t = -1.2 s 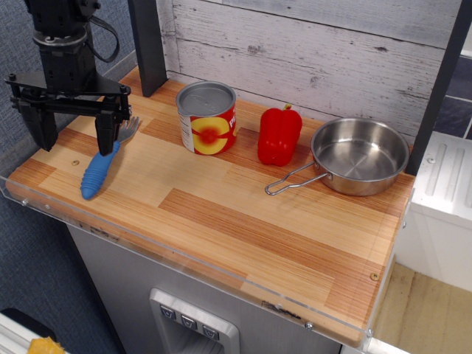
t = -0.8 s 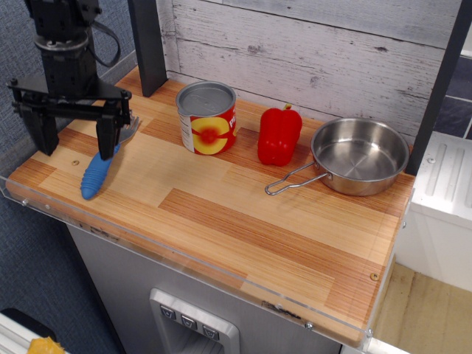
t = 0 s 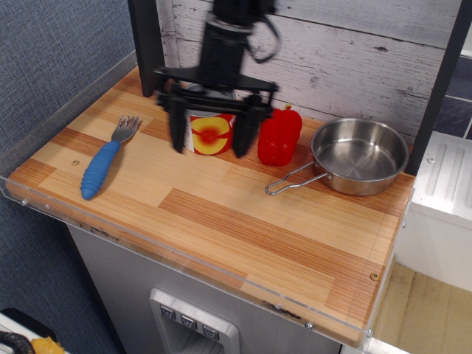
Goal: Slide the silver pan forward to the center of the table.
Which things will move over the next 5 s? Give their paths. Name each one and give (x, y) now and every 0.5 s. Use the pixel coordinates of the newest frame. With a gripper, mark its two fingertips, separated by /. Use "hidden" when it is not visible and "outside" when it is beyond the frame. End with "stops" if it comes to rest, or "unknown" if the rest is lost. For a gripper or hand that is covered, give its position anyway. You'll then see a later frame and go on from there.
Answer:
silver pan with wire handle: (355, 158) (355, 158) (355, 158) (355, 158) (355, 158) (355, 158) (356, 156) (359, 148) (375, 144) (368, 159) (307, 198)
black robot gripper: (178, 153)/(240, 157) (264, 187)/(312, 169) (327, 206)/(364, 174) (351, 203)/(382, 171) (344, 210)/(373, 178) (341, 208)/(366, 180) (347, 196)/(355, 185) (350, 183)/(357, 174) (355, 177)/(363, 168) (326, 189)/(338, 182) (252, 207)/(266, 206)

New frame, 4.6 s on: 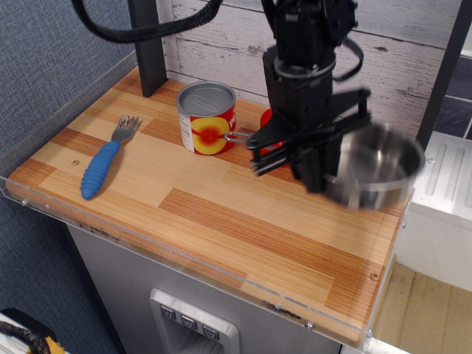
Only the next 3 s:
silver pan with wire handle: (361, 164) (299, 200) (258, 208) (218, 215) (205, 216) stops
black robot gripper: (315, 192)/(328, 186) (244, 210)/(259, 208) (205, 221)/(220, 218) (166, 232)/(181, 229) (148, 236)/(173, 233) (131, 243)/(183, 241) (163, 220)/(227, 224)

